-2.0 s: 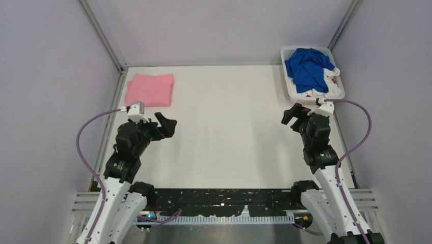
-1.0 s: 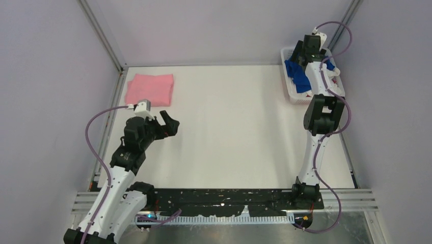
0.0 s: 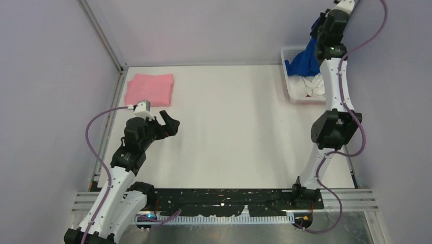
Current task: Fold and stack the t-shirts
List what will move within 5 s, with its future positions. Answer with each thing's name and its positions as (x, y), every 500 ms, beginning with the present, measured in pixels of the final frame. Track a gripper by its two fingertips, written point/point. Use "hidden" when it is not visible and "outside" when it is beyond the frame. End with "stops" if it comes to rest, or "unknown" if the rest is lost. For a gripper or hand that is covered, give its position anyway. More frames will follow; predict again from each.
blue printed t-shirt: (309, 55) (290, 49) (223, 112) (222, 128) (228, 137) (228, 138) (227, 138) (227, 138) (216, 120) (191, 129) (208, 153)
robot's left gripper: (161, 125)/(178, 121) (160, 124)/(177, 121) (159, 126)/(176, 123) (164, 134)/(181, 128) (166, 149)/(184, 143) (172, 145)/(186, 139) (181, 138)/(181, 138) (178, 131)/(179, 130) (157, 106)/(158, 106) (111, 110)/(111, 110) (104, 108)/(105, 108)
robot's right gripper: (317, 24)/(318, 25) outside (248, 35)/(249, 34) (269, 114)/(276, 119) (272, 106)/(290, 112) (252, 93)/(269, 94) (249, 102)/(266, 102) (255, 106)/(256, 106) (274, 77)/(275, 77) (312, 86)/(313, 85) (329, 91)/(331, 91)

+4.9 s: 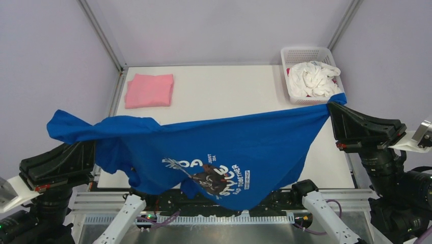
blue printed t-shirt: (206, 155) (217, 143) (219, 141) (219, 142) (219, 141) (220, 138) (221, 131) (221, 127) stops
robot's left gripper: (93, 122)/(94, 123) (168, 64)/(170, 64) (172, 87)/(191, 87) (174, 108)/(193, 105) (184, 124)/(201, 120) (192, 114)/(209, 109) (197, 102)/(211, 95) (197, 100)/(211, 92) (184, 123)/(203, 120) (167, 180)/(184, 178) (173, 186)/(182, 185)
robot's right gripper: (331, 97)/(332, 97) (291, 76)/(292, 76) (269, 92)/(288, 95) (260, 108)/(277, 111) (255, 123)/(273, 126) (256, 118)/(272, 123) (256, 104)/(271, 111) (258, 104)/(273, 110) (275, 111)/(292, 119) (282, 120)/(299, 129) (283, 122)/(300, 132)

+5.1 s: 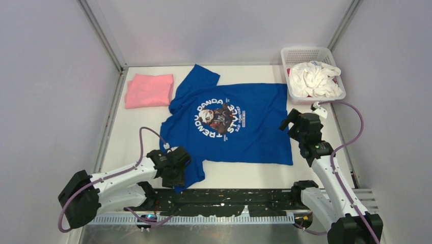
blue printed t-shirt: (221, 124) (221, 124) (221, 124) (221, 124) (222, 125) (223, 127) (224, 131) (225, 130) (226, 125) (227, 117) (227, 114)
robot's left gripper: (173, 186)/(182, 186) (181, 185)/(182, 185) (181, 183)/(182, 183) (181, 185)/(182, 185) (181, 185)/(181, 185) (181, 187)/(181, 187) (182, 196)/(183, 196) (193, 183)/(194, 183) (195, 145)/(195, 145) (190, 122)/(191, 122) (191, 108)/(192, 108)
robot's right gripper: (283, 122)/(300, 132) (284, 124)/(301, 134) (284, 147)/(300, 159) (283, 158)/(291, 166) (286, 159)/(287, 160) (291, 158)/(292, 159) (293, 165)/(294, 166) (290, 161)/(290, 162) (287, 147)/(287, 147) (290, 132)/(291, 132) (290, 125)/(290, 125)

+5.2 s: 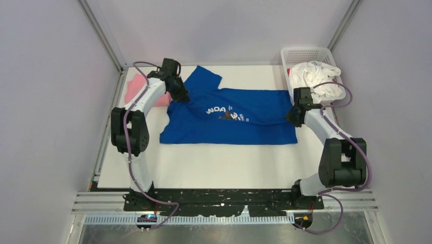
blue printed t-shirt: (227, 113) (227, 113) (227, 113) (227, 125) (226, 138) (224, 146) (221, 150) stops
robot's left gripper: (188, 101)/(190, 100) (177, 113)/(194, 105) (182, 131)/(198, 124) (182, 142)/(197, 135) (180, 159)/(196, 152) (176, 171)/(193, 164) (170, 169)/(189, 162) (174, 110)/(193, 103) (183, 88)/(199, 83) (187, 96)/(201, 88) (189, 100)/(203, 92)
robot's right gripper: (288, 120)/(292, 123) (279, 112)/(296, 123) (259, 125)/(275, 132) (259, 138)/(276, 145) (259, 160)/(278, 165) (261, 163)/(279, 169) (258, 152)/(277, 158) (264, 128)/(282, 136) (265, 125)/(282, 132) stops

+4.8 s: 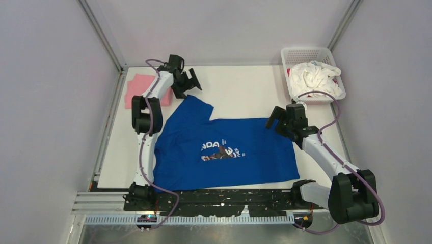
blue printed t-shirt: (221, 150) (221, 150) (221, 150) (221, 150) (221, 150) (221, 150) (221, 150) (223, 153) (224, 157) (224, 160) (224, 161)
robot's left gripper: (188, 98)/(202, 89) (190, 105)/(199, 102) (191, 102)/(191, 102) (194, 102)/(195, 102) (196, 103)/(196, 103) (194, 107)/(194, 107) (193, 108)/(194, 109) (188, 124)/(189, 124) (184, 133)/(184, 133) (179, 144)/(179, 144) (178, 162)/(180, 162)
robot's right gripper: (266, 124)/(283, 131) (267, 125)/(284, 133) (269, 125)/(286, 132) (273, 108)/(290, 115) (276, 114)/(289, 119) (283, 121)/(285, 122) (282, 116)/(283, 117) (284, 124)/(285, 124) (287, 129)/(288, 130) (288, 133)/(289, 133) (286, 138)/(289, 139)

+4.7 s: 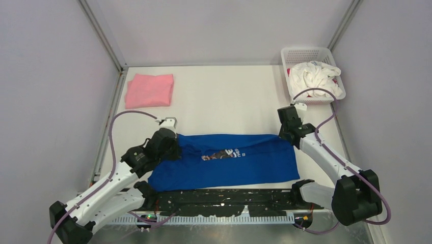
blue printed t-shirt: (224, 161) (224, 161) (224, 161) (225, 158) (226, 147) (223, 138) (217, 135) (217, 135) (217, 135) (219, 133) (230, 126)
robot's left gripper: (180, 150)/(180, 150) (168, 173)/(186, 175) (177, 160)/(197, 161) (179, 160)/(195, 154) (183, 143)/(197, 133) (193, 101)/(207, 92) (203, 90)/(213, 79) (192, 79)/(206, 71) (161, 144)/(178, 135) (158, 142)/(174, 132) (161, 142)/(178, 132)
robot's right gripper: (287, 134)/(288, 134) (282, 141)/(296, 145) (278, 132)/(297, 139) (262, 141)/(280, 146) (273, 132)/(290, 140) (257, 139)/(274, 144) (232, 177)/(247, 170) (223, 136)/(240, 129) (190, 106)/(204, 100) (196, 103)/(209, 103) (220, 85)/(233, 92)

